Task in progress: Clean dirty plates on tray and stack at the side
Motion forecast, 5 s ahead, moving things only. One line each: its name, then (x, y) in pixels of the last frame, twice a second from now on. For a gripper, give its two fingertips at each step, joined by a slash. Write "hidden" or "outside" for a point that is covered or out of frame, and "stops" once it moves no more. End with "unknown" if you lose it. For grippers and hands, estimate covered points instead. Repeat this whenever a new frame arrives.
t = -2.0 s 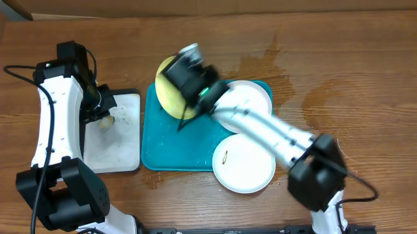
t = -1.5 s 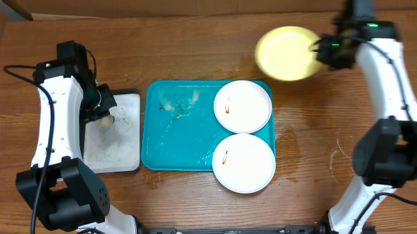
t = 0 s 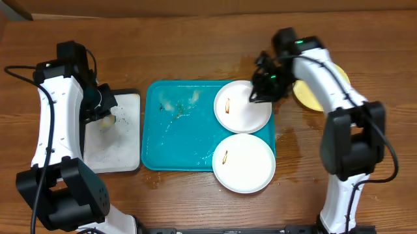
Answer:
pale pink plate: (242, 107) (242, 107) (242, 107) (239, 107) (229, 108) stops
yellow-green sponge: (106, 118) (106, 118) (106, 118) (106, 118) (106, 118) (108, 118) (106, 126) (107, 140) (109, 144) (109, 144) (113, 137)
robot's left gripper: (107, 115)/(108, 115) (107, 115)/(108, 115) (107, 115)/(108, 115) (107, 115)/(108, 115) (107, 115)/(107, 115) (109, 114)/(109, 113) (105, 124)/(124, 116) (112, 124)/(119, 121) (97, 140)/(116, 131) (103, 137)/(114, 131) (114, 139)/(118, 137)
robot's right gripper: (249, 101)/(252, 102) (206, 111)/(217, 107) (211, 112)/(219, 109) (202, 116)/(210, 113) (195, 115)/(204, 113) (251, 99)/(262, 98) (253, 104)/(262, 103) stops

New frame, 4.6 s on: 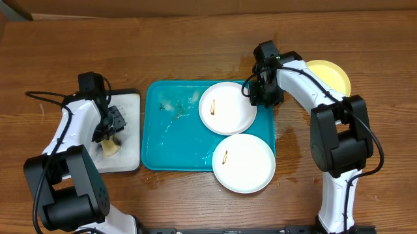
yellow-green sponge: (109, 144) (114, 135) (122, 124) (130, 120) (121, 130) (116, 135) stops
robot's left gripper: (105, 135)/(116, 129) (116, 138)/(116, 138) (126, 113)/(126, 112) (123, 112)/(123, 112) (114, 132)/(116, 131) (97, 148)/(104, 142) (109, 123)/(121, 113) (117, 132)/(128, 126) (101, 145)/(114, 138) (111, 139)/(111, 138) (130, 130)/(130, 130)

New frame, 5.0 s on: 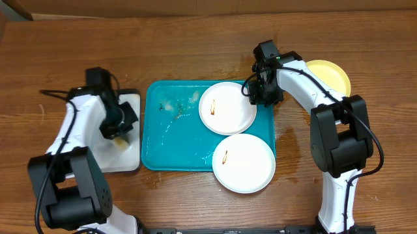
yellow-green sponge: (117, 137) (113, 141) (106, 145) (105, 145) (108, 142) (113, 138) stops
robot's left gripper: (130, 130)/(130, 130) (117, 150)/(117, 150) (107, 147)/(122, 137) (99, 147)/(116, 136) (103, 146)/(117, 137) (108, 140)/(124, 131) (106, 137)/(123, 127) (101, 138)/(120, 128) (104, 140)/(123, 130) (104, 138)/(122, 129) (107, 133)/(127, 127)
robot's right gripper: (252, 102)/(262, 102) (252, 102)/(262, 102) (249, 101)/(264, 100) (251, 98)/(259, 98) (251, 98)/(259, 98) (250, 98)/(259, 98) (251, 99)/(259, 99) (252, 99)/(253, 99) stops

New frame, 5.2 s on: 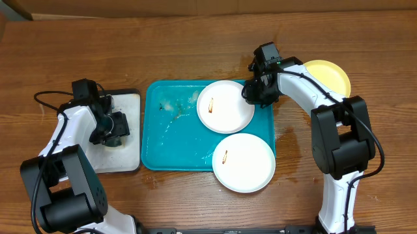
yellow-green sponge: (113, 136) (114, 135) (115, 134) (113, 126) (107, 110) (106, 108) (106, 107) (104, 103) (103, 107) (105, 102) (108, 98)
robot's left gripper: (109, 136)/(127, 131) (108, 136)/(129, 130) (117, 134)/(125, 132) (118, 129)/(119, 128) (105, 111)/(106, 111) (104, 110)/(104, 110) (104, 108)/(104, 108) (101, 105)/(101, 105) (99, 108)/(99, 108) (104, 100)/(104, 100) (101, 100)/(101, 100)
robot's right gripper: (247, 101)/(251, 101) (248, 101)/(249, 101) (248, 102)/(248, 102) (250, 105)/(250, 105) (250, 105)/(254, 105) (249, 106)/(258, 106) (253, 106)/(253, 106) stops

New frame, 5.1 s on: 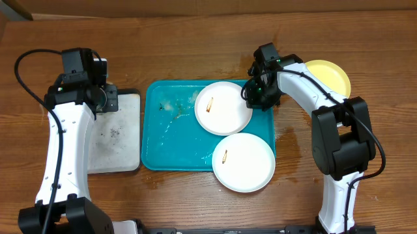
pale pink plate: (223, 109) (220, 113) (214, 116) (214, 116) (214, 116) (214, 116) (213, 114) stops
yellow-green sponge: (108, 97) (144, 90) (196, 85) (213, 107) (207, 114) (206, 117) (203, 115) (202, 112) (202, 109) (203, 104) (202, 89)
robot's left gripper: (104, 100)/(104, 100) (119, 87)/(119, 87) (195, 88)/(196, 88) (210, 111)/(210, 111) (205, 119)/(205, 119) (205, 121)/(205, 121) (201, 114)/(201, 114) (199, 112)/(199, 112) (200, 105)/(200, 105) (201, 97)/(201, 97) (203, 78)/(203, 78)
robot's right gripper: (251, 107)/(251, 107) (249, 108)/(249, 108) (240, 110)/(240, 110) stops

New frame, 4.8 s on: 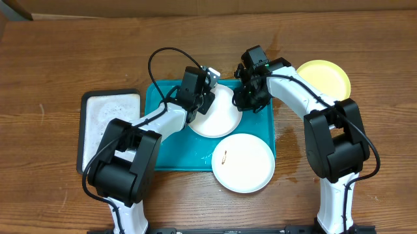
pale pink plate: (213, 110) (213, 114) (213, 114) (214, 99) (214, 89) (192, 81) (184, 73) (210, 67) (236, 61) (265, 65) (296, 76)
yellow-green sponge: (204, 101) (198, 72) (145, 103) (121, 122) (113, 121) stops
robot's left gripper: (202, 90)/(202, 90) (196, 53)/(196, 53) (140, 108)/(140, 108) (120, 128)/(120, 128) (114, 122)/(114, 122) stops
robot's right gripper: (240, 108)/(240, 108) (239, 109)/(240, 109) (240, 112)/(242, 112) (241, 93)/(241, 93) (239, 79)/(239, 79) (212, 78)/(212, 78) (205, 75)/(205, 75) (204, 78)/(204, 78) (237, 71)/(237, 71) (352, 67)/(352, 67) (354, 89)/(356, 91)

